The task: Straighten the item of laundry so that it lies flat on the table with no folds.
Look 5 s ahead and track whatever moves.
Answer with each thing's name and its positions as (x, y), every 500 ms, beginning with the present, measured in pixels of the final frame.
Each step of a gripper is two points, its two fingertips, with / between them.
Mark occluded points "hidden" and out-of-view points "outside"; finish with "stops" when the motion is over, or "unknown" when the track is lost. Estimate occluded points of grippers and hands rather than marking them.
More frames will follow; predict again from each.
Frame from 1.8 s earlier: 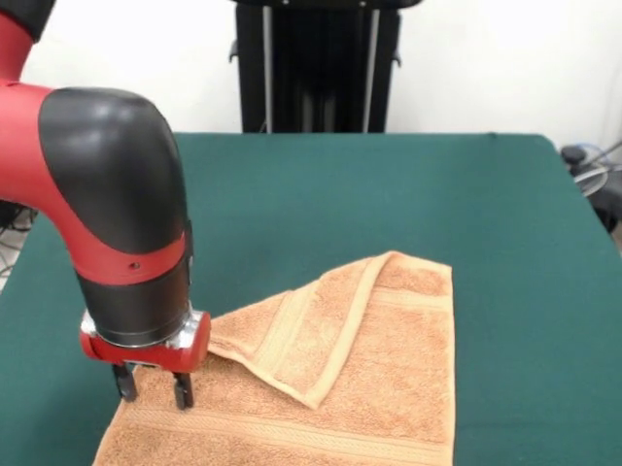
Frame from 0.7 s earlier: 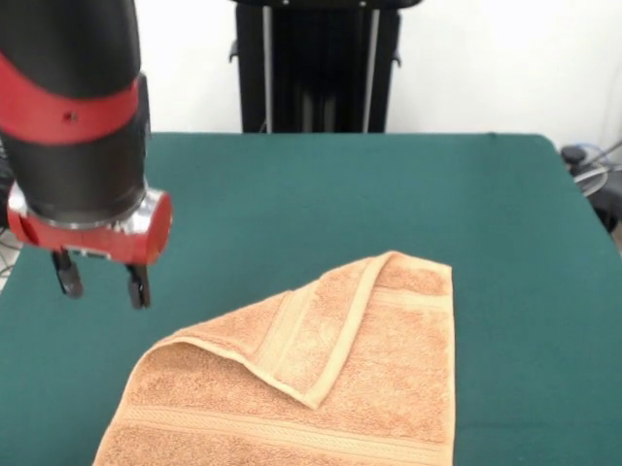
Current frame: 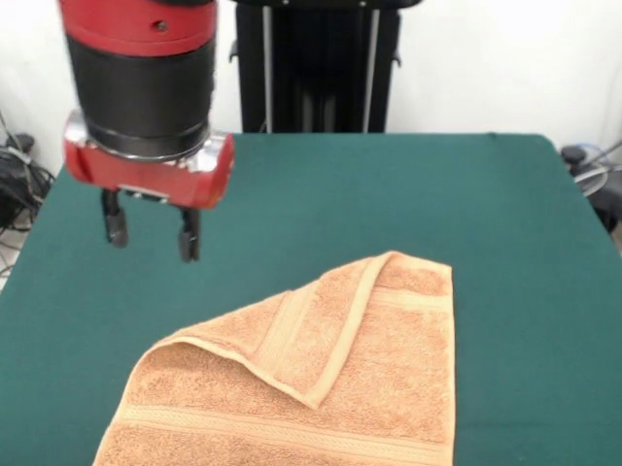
gripper: (186, 254)/(135, 245) (222, 241)/(175, 235) (239, 239)/(194, 233) (329, 229)/(283, 220) (377, 229)/(332, 212) (346, 245)/(305, 221) (315, 284)/(278, 262) (262, 293)/(231, 274) (297, 279)/(263, 261) (413, 288)/(380, 259) (305, 289)/(280, 257)

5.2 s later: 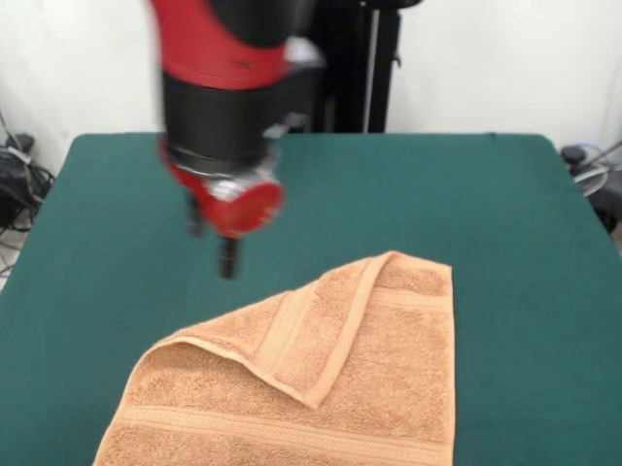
gripper: (214, 268)/(189, 238) (130, 232)/(92, 214) (160, 231)/(117, 219) (218, 223)/(174, 219) (249, 221)/(209, 230) (294, 236)/(257, 248) (323, 224)/(280, 231) (370, 215)/(320, 203) (360, 261)/(314, 236) (288, 286)/(249, 258) (286, 289)/(255, 257)

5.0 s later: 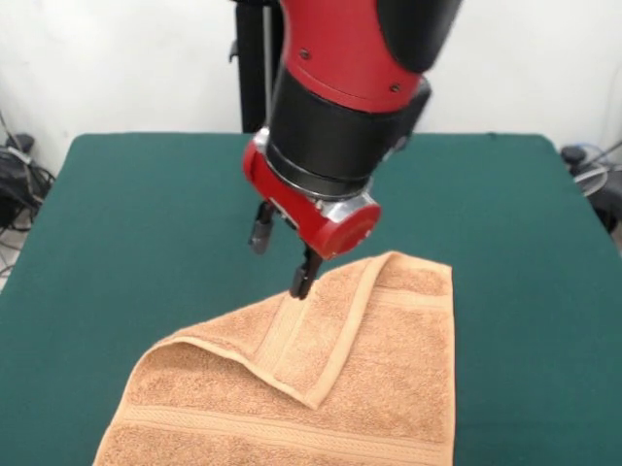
gripper: (282, 289)/(250, 257) (309, 311)/(285, 276) (305, 348)/(282, 313) (305, 355)/(283, 321) (329, 355)/(307, 322) (364, 372)/(343, 341) (363, 373)/(343, 343) (357, 368)/(337, 338) (351, 354)/(332, 324) (344, 348)/(325, 317) (334, 343)/(316, 312)

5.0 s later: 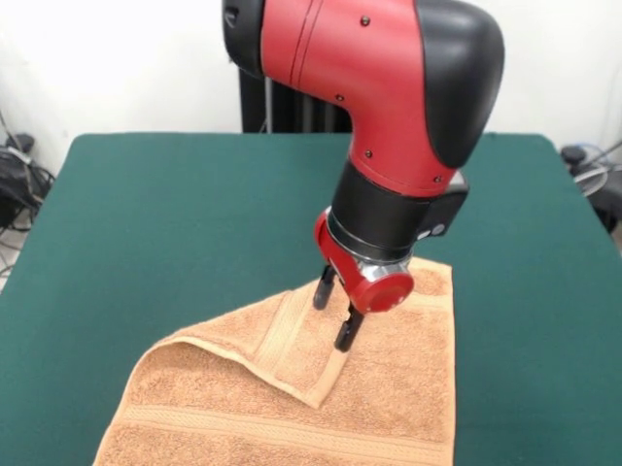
gripper: (334, 343)/(316, 312) (322, 337)/(305, 307) (294, 340)/(280, 310) (292, 339)/(280, 312) (287, 325)/(287, 325) (287, 322)/(287, 322) (267, 318)/(267, 318) (214, 306)/(214, 306) (218, 313)/(218, 313) (224, 332)/(224, 332) (222, 345)/(222, 345)

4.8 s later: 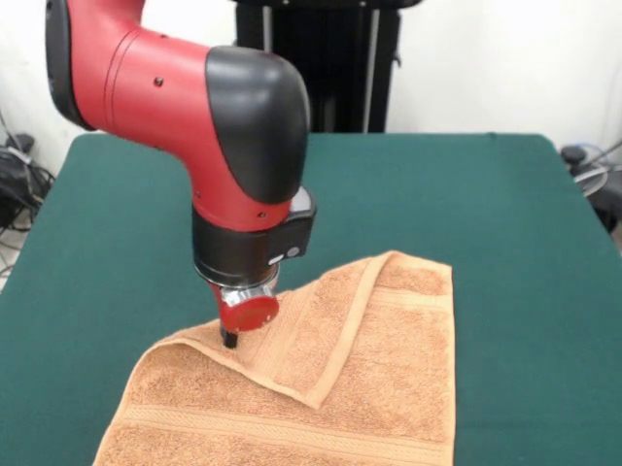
gripper: (224, 340)/(224, 340) (232, 360)/(215, 333) (245, 354)/(226, 327) (267, 356)/(246, 328) (260, 361)/(239, 332) (247, 364)/(228, 335) (262, 376)/(242, 348) (271, 389)/(250, 360) (270, 393)/(250, 364) (274, 364)/(255, 335) (292, 286)/(275, 260)

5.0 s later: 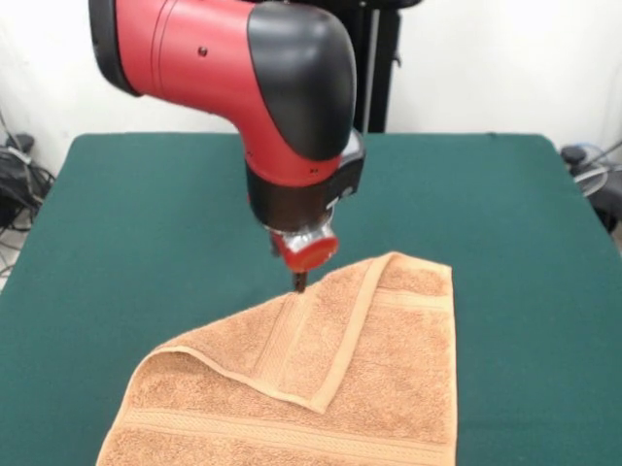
gripper: (291, 291)/(273, 265) (301, 258)/(284, 233) (299, 256)/(282, 231) (303, 255)/(284, 229) (302, 252)/(281, 225) (306, 256)/(283, 228) (305, 287)/(280, 257) (302, 310)/(274, 279) (285, 330)/(254, 299) (287, 333)/(257, 303) (283, 330)/(253, 300)

